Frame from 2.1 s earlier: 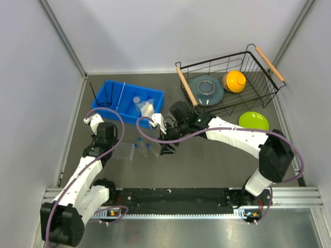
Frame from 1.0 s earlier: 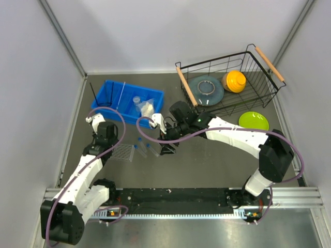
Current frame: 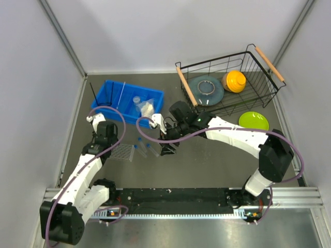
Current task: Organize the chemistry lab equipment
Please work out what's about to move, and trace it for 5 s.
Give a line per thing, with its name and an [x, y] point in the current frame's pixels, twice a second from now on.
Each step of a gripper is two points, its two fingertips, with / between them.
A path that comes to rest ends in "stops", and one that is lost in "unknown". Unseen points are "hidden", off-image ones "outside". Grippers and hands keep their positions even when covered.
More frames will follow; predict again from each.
robot's left gripper: [108, 142]/[113, 139] [112, 140]/[116, 138] [108, 135]/[115, 132] [103, 137]/[117, 131] [84, 145]/[99, 134] [83, 145]/[99, 134] [96, 143]/[110, 134] [125, 137]/[135, 130] [147, 139]/[151, 133] [152, 143]/[155, 139] [152, 141]/[153, 140]
robot's right gripper: [160, 154]/[160, 142] [160, 154]/[160, 142] [160, 154]/[160, 142] [154, 158]/[156, 148] [153, 155]/[156, 148] [156, 151]/[157, 149] [160, 148]/[161, 147] [159, 142]/[160, 141] [158, 145]/[158, 144] stops

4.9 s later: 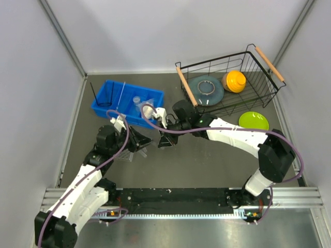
blue-capped test tube: [156, 145] [147, 144] hidden hidden hidden hidden hidden hidden hidden [117, 145] [117, 145]
robot's left gripper: [152, 141]/[153, 140] [144, 140]/[145, 140] [117, 138]/[119, 137] [112, 137]/[114, 136] [113, 139]/[115, 139] [115, 141]/[117, 140] [110, 138]/[119, 135] [100, 137]/[116, 129] [91, 144]/[106, 136] stops
robot's right gripper: [158, 145]/[158, 144] [159, 151]/[161, 142] [162, 153]/[163, 142] [163, 152]/[163, 141] [163, 152]/[164, 141] [163, 152]/[164, 141] [163, 152]/[164, 141] [156, 151]/[159, 141] [143, 144]/[149, 136] [142, 146]/[148, 138] [143, 148]/[148, 141]

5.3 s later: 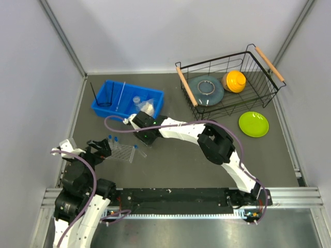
blue-capped test tube: [145, 143] [150, 144] [152, 144] [152, 144] [152, 145] [151, 147] [149, 148] hidden hidden hidden hidden
robot's left gripper: [89, 146]/[105, 138] [102, 147]/[115, 139] [124, 144]/[131, 136] [143, 145]/[147, 137] [146, 147]/[149, 141] [146, 146]/[149, 143] [147, 145]/[148, 144] [129, 142]/[130, 142] [117, 139]/[119, 139] stops
robot's right gripper: [146, 144]/[149, 141] [151, 144]/[152, 142] [154, 142]/[154, 141] [152, 145]/[153, 144] [152, 146]/[152, 145] [151, 149]/[151, 148] [151, 150]/[151, 149] [153, 158]/[154, 145] stops

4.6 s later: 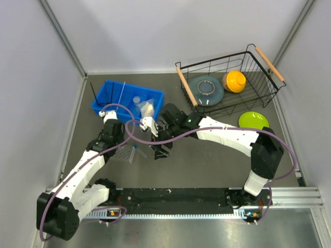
blue-capped test tube: [141, 151] [141, 151] [141, 151] [141, 151] [141, 151] [141, 151] [142, 148] [150, 145] [153, 137] [153, 139] [153, 141]
robot's left gripper: [118, 139]/[120, 138] [117, 139]/[121, 138] [112, 135]/[122, 133] [97, 142]/[114, 134] [86, 146]/[103, 135] [75, 146]/[91, 133] [75, 147]/[92, 134] [83, 146]/[99, 134] [119, 142]/[130, 133] [146, 139]/[150, 132] [149, 140]/[151, 136]
robot's right gripper: [154, 158]/[155, 145] [154, 158]/[155, 145] [154, 158]/[155, 145] [145, 160]/[148, 147] [145, 158]/[150, 147] [144, 154]/[148, 147] [147, 150]/[148, 148] [154, 148]/[155, 147] [158, 139]/[158, 138] [156, 142]/[157, 141] [156, 143]/[156, 142]

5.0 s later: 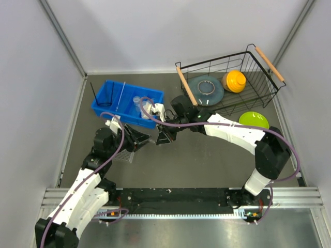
blue-capped test tube: [153, 142] [153, 142] [152, 144] [139, 143] [125, 143] hidden hidden hidden [123, 146] stops
robot's left gripper: [149, 140]/[151, 136] [147, 141]/[150, 137] [147, 139]/[149, 138] [141, 139]/[142, 139] [121, 137]/[122, 136] [120, 137]/[122, 137] [121, 140]/[122, 140] [120, 141]/[124, 140] [113, 134]/[127, 129] [94, 108]/[114, 104] [92, 101]/[113, 100]
robot's right gripper: [156, 143]/[156, 142] [156, 144]/[156, 142] [155, 145]/[155, 144] [155, 150]/[157, 141] [158, 152]/[159, 141] [158, 152]/[159, 141] [158, 152]/[159, 141] [158, 152]/[159, 141] [161, 149]/[163, 137] [195, 89]/[207, 74] [239, 64]/[261, 60]

